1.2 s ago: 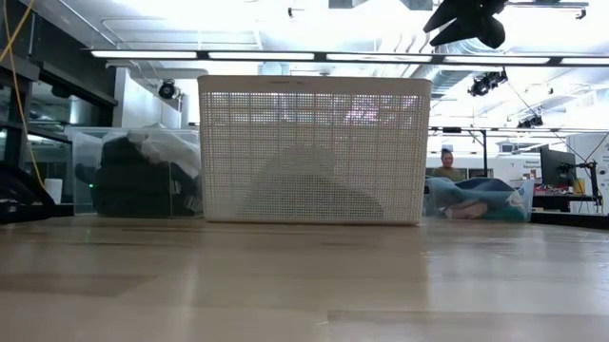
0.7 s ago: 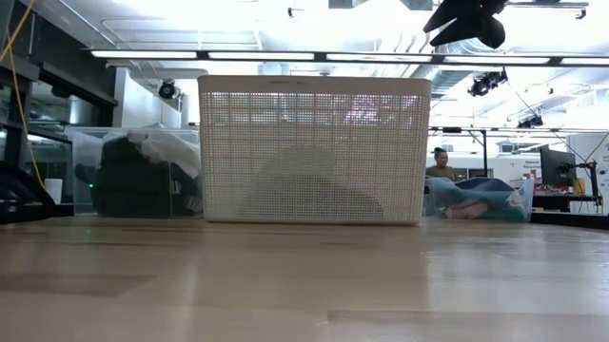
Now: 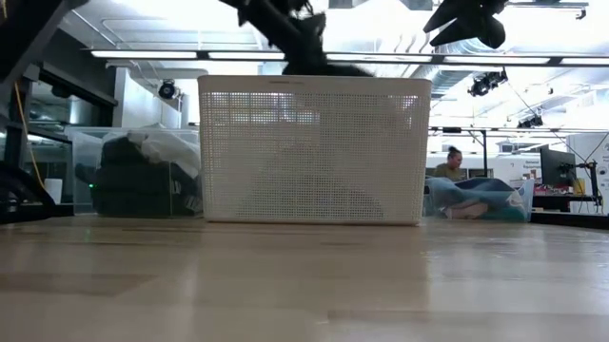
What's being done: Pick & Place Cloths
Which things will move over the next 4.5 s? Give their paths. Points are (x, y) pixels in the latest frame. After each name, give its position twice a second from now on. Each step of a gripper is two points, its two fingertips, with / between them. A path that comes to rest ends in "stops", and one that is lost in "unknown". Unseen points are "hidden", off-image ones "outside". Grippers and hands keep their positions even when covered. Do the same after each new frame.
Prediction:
dark cloth: (350, 119) (337, 141) (323, 164) (321, 169) stops
robot's left gripper: (331, 77)/(332, 75) (320, 127)/(324, 124) (314, 95)/(323, 83) (296, 49)/(299, 28) (230, 29)/outside (181, 46)/(176, 17) (169, 72)/(162, 46) (166, 106)/(159, 85) (165, 115)/(158, 95) (165, 115)/(158, 95)
robot's right gripper: (424, 32)/(430, 44) (424, 32)/(430, 44) (430, 31)/(434, 45) outside/(465, 18) (457, 29)/(449, 51) (478, 44)/(468, 66) (482, 55)/(473, 76) (481, 75)/(472, 94) stops

